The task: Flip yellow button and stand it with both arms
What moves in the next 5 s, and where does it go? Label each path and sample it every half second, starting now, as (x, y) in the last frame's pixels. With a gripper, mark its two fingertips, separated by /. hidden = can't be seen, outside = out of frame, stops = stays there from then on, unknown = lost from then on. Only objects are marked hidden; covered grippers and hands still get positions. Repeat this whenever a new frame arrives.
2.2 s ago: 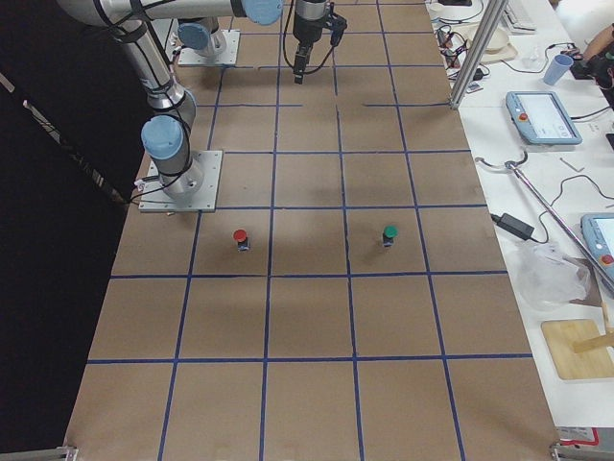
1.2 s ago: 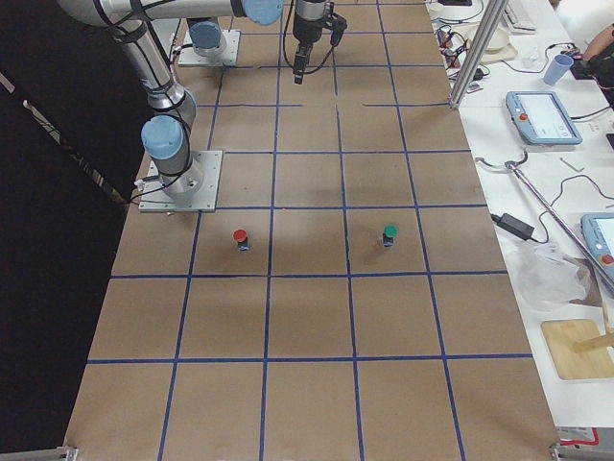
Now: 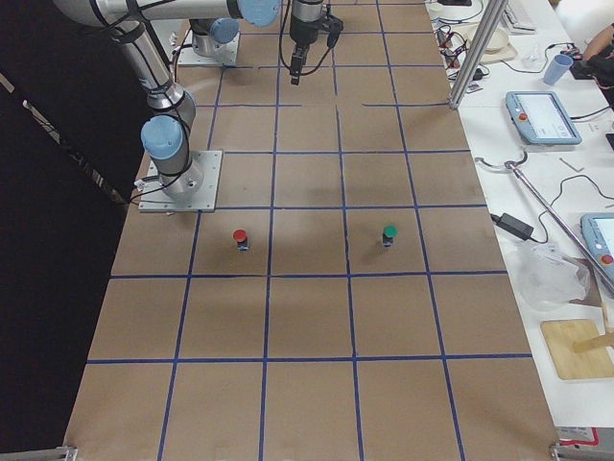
robot's left gripper: (309, 1)/(313, 9) (309, 5)/(313, 14) (311, 7)/(315, 15) (312, 8)/(316, 16) (312, 11)/(314, 17) (314, 9)/(315, 14) outside/(321, 3) outside outside outside outside
robot's right gripper: (302, 66)/(295, 84) (302, 66)/(295, 84) (302, 66)/(295, 84) (302, 66)/(295, 84) (302, 65)/(294, 83) (302, 65)/(294, 83) (301, 61)/(290, 78) (303, 40)/(281, 55) (309, 17)/(281, 26) (331, 8)/(301, 13) (339, 4)/(309, 5)

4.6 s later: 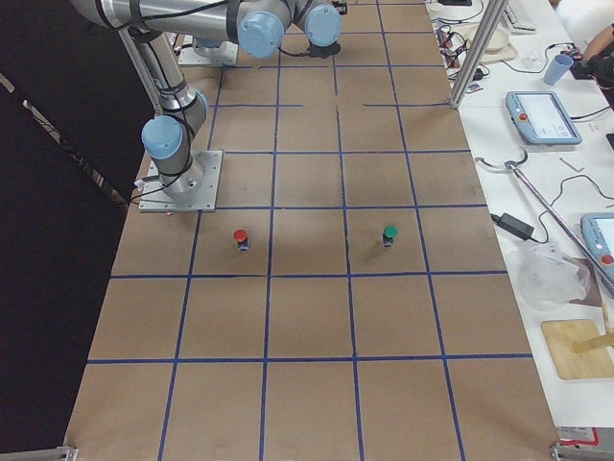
robot's right gripper: (333, 8)/(303, 12) (339, 4)/(309, 5) outside outside outside outside outside outside outside outside outside

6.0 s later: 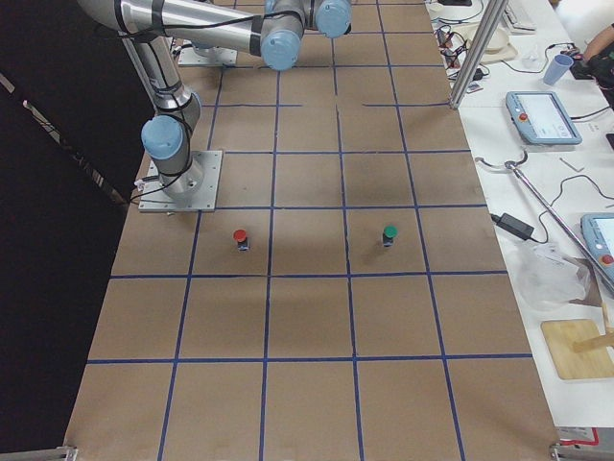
yellow push button: hidden hidden (294, 52) (293, 70) (291, 106) (295, 140) (302, 174) (307, 201) (311, 217) (314, 233) (312, 235)
robot's right gripper: outside outside/(316, 3) (319, 25)/(309, 33) (298, 67)/(294, 77) (291, 102)/(294, 112) (295, 144)/(303, 151) (299, 178)/(310, 183) (303, 208)/(315, 212) (310, 223)/(322, 226) (308, 231)/(320, 234) (304, 229)/(316, 232)

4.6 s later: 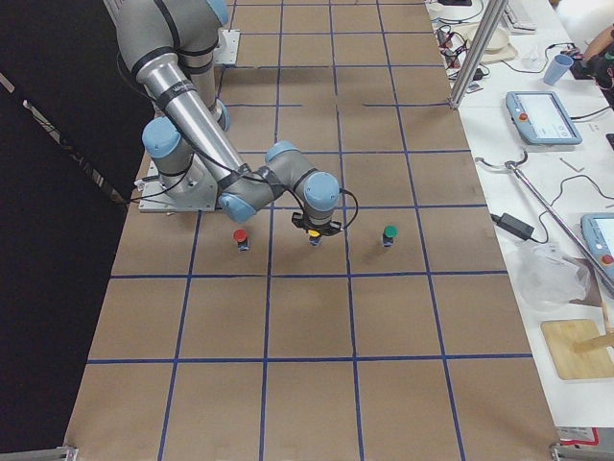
robot's right gripper: (307, 231)/(319, 234) (304, 229)/(316, 232) (301, 227)/(319, 232) (299, 221)/(323, 229) (296, 182)/(320, 200) (295, 124)/(306, 148) (300, 88)/(297, 111) (301, 58)/(293, 78) (297, 60)/(288, 79) (296, 69)/(287, 86) (300, 66)/(291, 84)

